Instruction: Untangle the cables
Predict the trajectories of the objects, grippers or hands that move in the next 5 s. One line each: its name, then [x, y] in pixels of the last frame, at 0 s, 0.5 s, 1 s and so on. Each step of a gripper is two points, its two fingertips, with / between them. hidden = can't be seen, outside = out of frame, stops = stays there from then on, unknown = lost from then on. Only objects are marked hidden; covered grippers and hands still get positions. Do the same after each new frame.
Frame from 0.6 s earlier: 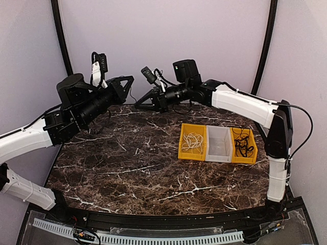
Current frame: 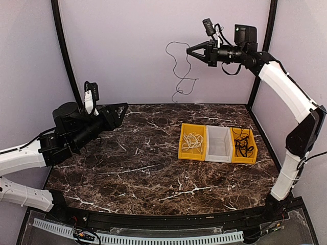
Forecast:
thin black cable: [182, 73] [198, 85] [213, 99] [219, 114] [220, 124] [223, 132] [220, 137] [217, 140] stops
robot's left gripper: [118, 107]/[127, 105] [109, 108]/[119, 105] [110, 109]/[120, 107] [113, 116]/[122, 114] [111, 117]/[120, 114] [112, 119]/[122, 117] [111, 127]/[120, 125] [111, 129]/[119, 126] [111, 131]/[119, 129] [108, 132]/[117, 130] [108, 131]/[116, 129]
robot's right gripper: [187, 52]/[187, 52] [217, 55]/[217, 55] [228, 78]/[228, 78] [235, 88]/[235, 88] [236, 102]/[236, 102] [240, 109]/[240, 109] [226, 117]/[227, 117] [221, 129]/[222, 129] [218, 140]/[218, 140] [224, 142]/[224, 142] [222, 149]/[224, 147]

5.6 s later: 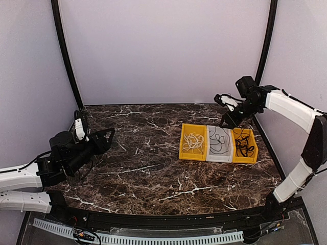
thin black cable: [150, 166] [150, 166] [150, 166] [150, 165] [156, 152] [182, 128] [210, 126] [218, 130] [220, 137] [219, 143] [219, 143]
robot's left gripper: [106, 132]/[114, 130] [115, 152]/[125, 151] [114, 166]/[123, 164] [116, 166]/[125, 165] [118, 166]/[127, 166] [119, 166]/[129, 166] [124, 163]/[133, 163] [128, 163]/[137, 163] [128, 163]/[138, 163] [129, 165]/[138, 165] [128, 162]/[139, 162]
robot's right gripper: [220, 126]/[225, 122] [173, 150]/[174, 143] [152, 164]/[153, 158] [151, 164]/[151, 163] [152, 130]/[152, 129] [189, 97]/[189, 97] [222, 100]/[222, 100] [231, 99]/[231, 99] [226, 127]/[226, 127] [219, 135]/[219, 135] [217, 131]/[221, 127]

